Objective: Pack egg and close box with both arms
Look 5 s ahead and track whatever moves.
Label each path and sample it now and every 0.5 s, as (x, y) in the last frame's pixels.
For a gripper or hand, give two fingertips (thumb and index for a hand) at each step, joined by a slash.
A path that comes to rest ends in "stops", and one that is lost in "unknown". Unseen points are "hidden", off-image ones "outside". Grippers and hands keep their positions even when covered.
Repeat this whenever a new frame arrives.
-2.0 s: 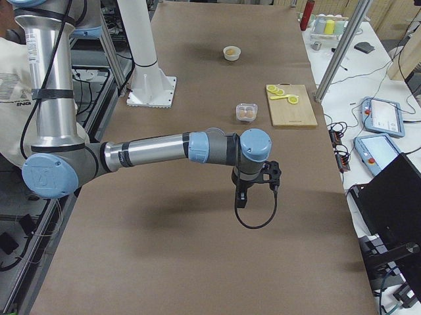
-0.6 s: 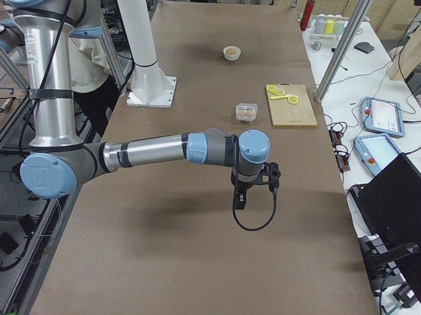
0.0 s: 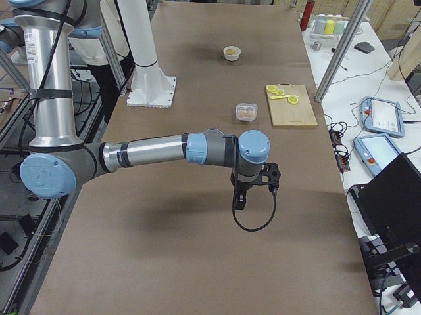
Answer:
robot's left gripper: outside outside outside outside outside (254, 8)/(253, 14) (246, 27)/(246, 33) (239, 36)/(240, 44) (236, 40)/(236, 49) (234, 43)/(234, 50) (232, 46)/(232, 52)

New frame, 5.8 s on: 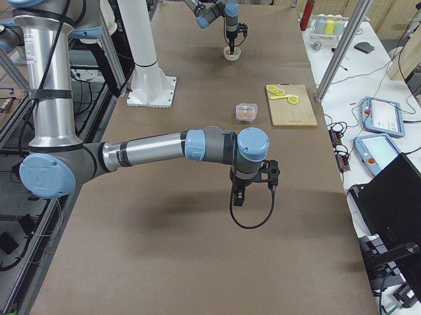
brown egg: (230, 52) (230, 52) (230, 52) (230, 52) (230, 52) (230, 51) (231, 47) (233, 51) (238, 63) (241, 76) (243, 88)
robot's left gripper: (230, 46)/(230, 53) (229, 47)/(228, 54) (228, 48)/(228, 55) (228, 48)/(228, 55) (228, 49)/(228, 55) (228, 49)/(228, 54) (227, 44)/(227, 48) (234, 45)/(234, 48) (237, 61)/(238, 64) (239, 79)/(241, 81) (243, 91)/(244, 93)

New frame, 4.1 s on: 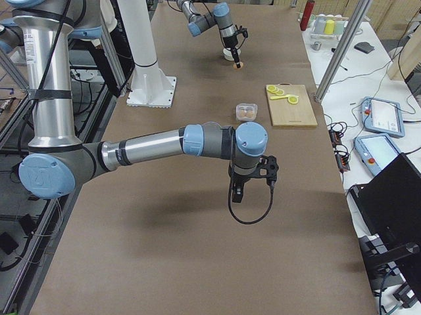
brown egg: (238, 65) (241, 77) (244, 89) (246, 97) (249, 100) (249, 100) (249, 100) (249, 104) (249, 108) (249, 108) hidden
hand on the right: outside outside outside outside outside outside (82, 49)/(82, 53) (84, 51)/(84, 55) (87, 54)/(87, 58) (87, 57)/(87, 61) outside
robot's left gripper: (237, 64)/(238, 67) (240, 80)/(241, 82) (243, 92)/(244, 94) (245, 98)/(246, 100) (247, 100)/(248, 102) (247, 100)/(248, 103) (247, 100)/(248, 102) (245, 98)/(247, 102) (246, 94)/(248, 99) (249, 76)/(251, 82) (253, 48)/(254, 53)
robot's right gripper: (237, 175)/(236, 198) (238, 174)/(237, 197) (239, 172)/(238, 195) (239, 171)/(238, 193) (240, 169)/(240, 192) (241, 167)/(241, 190) (242, 167)/(241, 189) (242, 167)/(241, 190) (242, 167)/(241, 189) (245, 160)/(246, 181) (249, 144)/(248, 163)

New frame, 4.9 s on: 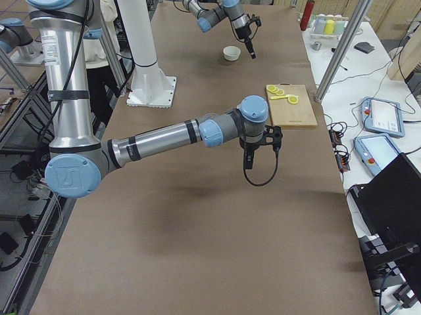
hand on the left: outside outside outside (24, 26)/(9, 35) (35, 37)/(26, 48) (25, 46)/(19, 56) (0, 54)/(0, 63) (0, 59)/(0, 67) (1, 64)/(0, 71) outside outside
hand on the right: outside outside outside (56, 108)/(57, 112) (55, 119)/(56, 124) (52, 136)/(53, 141) (47, 154)/(48, 159) (52, 159)/(52, 164) (55, 164)/(56, 168) outside outside
robot's left gripper: (252, 53)/(253, 58) (257, 34)/(258, 39) (260, 27)/(262, 32) (261, 26)/(262, 30) (261, 26)/(263, 30) (261, 25)/(263, 29) (259, 24)/(261, 29) (256, 13)/(255, 20) (255, 1)/(253, 7) outside outside
robot's right gripper: (249, 147)/(248, 167) (246, 135)/(246, 141) (246, 132)/(246, 132) (244, 123)/(244, 123) (246, 113)/(246, 113) (246, 100)/(246, 100) (247, 86)/(247, 86) (255, 72)/(253, 83) (270, 90)/(270, 106) (264, 135)/(268, 152) (243, 173)/(246, 193)

